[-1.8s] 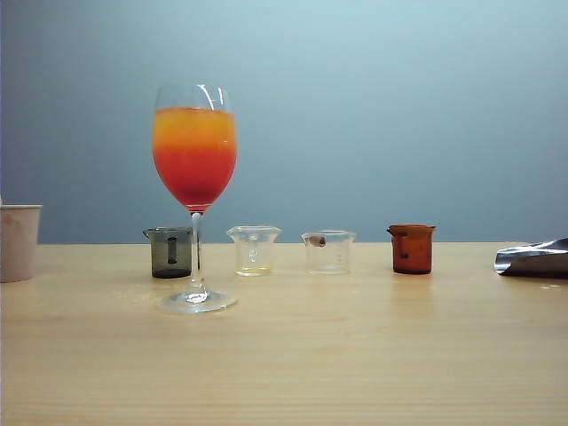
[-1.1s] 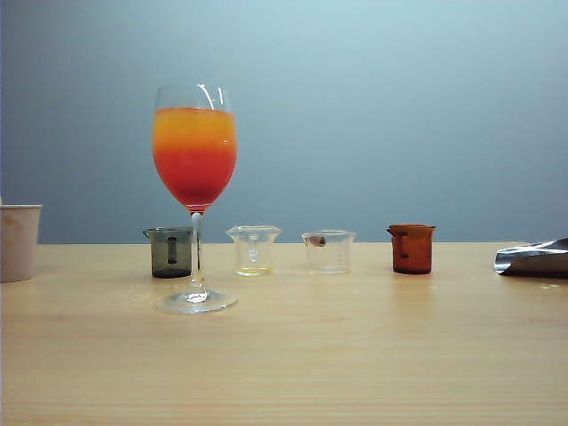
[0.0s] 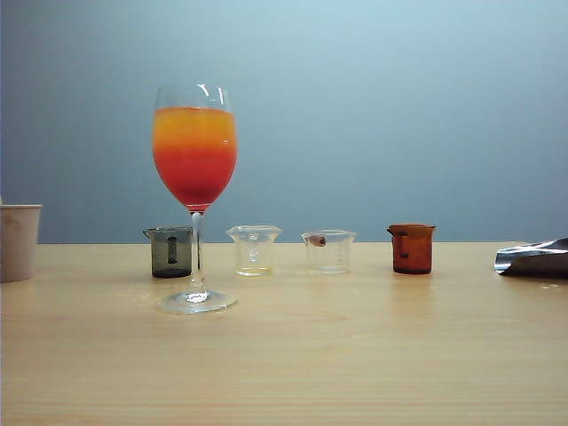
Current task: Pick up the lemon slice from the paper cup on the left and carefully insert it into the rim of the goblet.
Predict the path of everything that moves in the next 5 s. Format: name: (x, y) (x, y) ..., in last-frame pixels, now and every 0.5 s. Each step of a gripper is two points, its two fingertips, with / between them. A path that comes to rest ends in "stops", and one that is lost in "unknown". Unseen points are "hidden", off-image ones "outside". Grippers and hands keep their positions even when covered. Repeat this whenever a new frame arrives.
lemon slice: (0, 201) (0, 201) (0, 201) (0, 201) (0, 201) (0, 201) (0, 201) (0, 201) (0, 194) (8, 170) (32, 112)
robot's left gripper: outside outside outside outside outside outside outside outside outside outside (5, 105)/(7, 105)
robot's right gripper: outside outside outside outside outside (247, 4)/(247, 4) (248, 10)/(248, 10) (249, 11)/(249, 11) (252, 12)/(252, 12) (252, 13)/(252, 13) outside

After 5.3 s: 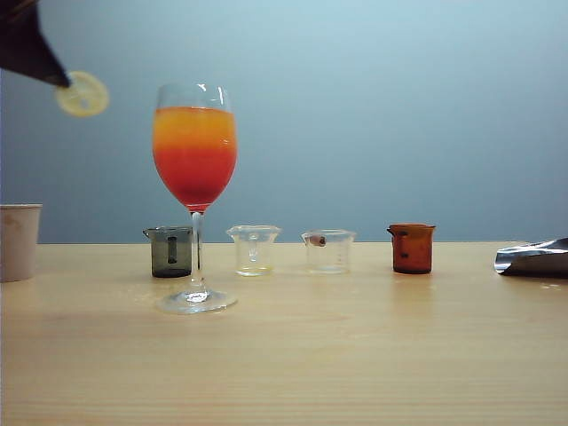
lemon slice: (83, 94) (128, 0) (119, 11) (145, 36) (169, 56) (160, 65) (157, 45) (149, 55) (151, 52) (158, 57) (155, 61)
robot's left gripper: (67, 89)/(69, 89) outside (101, 0)/outside (146, 18)/(147, 17) (156, 48)/(158, 46) (146, 57)/(148, 56) (145, 34)/(146, 33) (135, 47)/(137, 46) (139, 42)/(141, 41) (146, 48)/(147, 47) (144, 51)/(146, 49)

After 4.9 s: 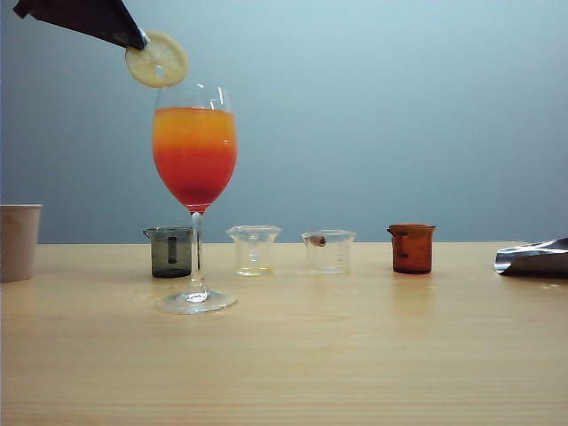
lemon slice: (156, 59) (150, 67) (151, 77) (159, 83) (162, 84) (163, 78) (161, 78) (161, 80) (161, 81) (159, 88) (159, 88)
robot's left gripper: (144, 50)/(146, 49) (134, 62)/(136, 61) (140, 69)/(141, 68) (154, 79)/(156, 78) (157, 75)/(158, 74) (157, 64)/(158, 63) (151, 69)/(153, 68) (152, 70)/(154, 69) (153, 70)/(154, 69) (149, 72)/(158, 66) (154, 68)/(163, 61)

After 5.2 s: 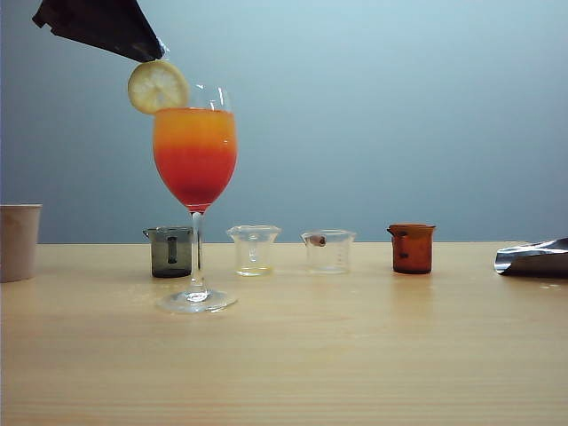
robot's left gripper: (157, 64)/(166, 58) outside outside outside outside outside (4, 47)/(6, 45) (4, 123)/(6, 122) (2, 180)/(4, 179) (0, 185)/(3, 184) outside
robot's right gripper: outside outside outside outside outside (507, 40)/(507, 40) (518, 107)/(518, 107) (534, 162)/(534, 162) (545, 178)/(545, 178) (544, 177)/(545, 178) outside

